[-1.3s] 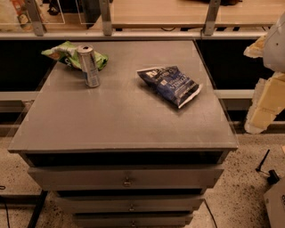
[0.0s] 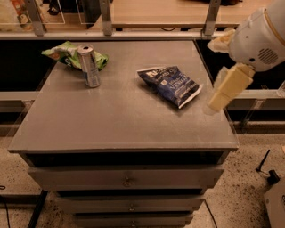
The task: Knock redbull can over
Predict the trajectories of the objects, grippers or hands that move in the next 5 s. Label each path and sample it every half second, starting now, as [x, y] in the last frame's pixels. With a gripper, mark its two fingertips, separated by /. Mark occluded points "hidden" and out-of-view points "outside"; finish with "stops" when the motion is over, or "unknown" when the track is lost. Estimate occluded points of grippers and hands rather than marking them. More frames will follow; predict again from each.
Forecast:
robot gripper: [209, 110]/[209, 45] [177, 99]/[183, 37] [144, 88]/[157, 28] [140, 87]/[153, 30] [131, 83]/[143, 35] [118, 80]/[131, 36] [105, 77]/[118, 37] [93, 74]/[106, 38] [88, 73]/[99, 43] [83, 71]/[92, 48] [81, 69]/[88, 52]

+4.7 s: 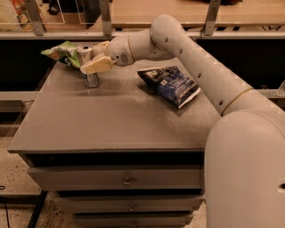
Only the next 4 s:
silver and blue Red Bull can: [89, 66] [87, 68] [86, 65] [86, 61] [89, 68] [93, 80] [97, 91] [99, 92] [96, 96]
robot gripper: [82, 70]/[90, 50] [80, 69]/[88, 53] [80, 68]/[85, 53] [80, 68]/[83, 51] [84, 76]/[84, 60] [90, 90]/[87, 74] [95, 104]/[91, 88] [100, 107]/[91, 85] [110, 116]/[86, 77]

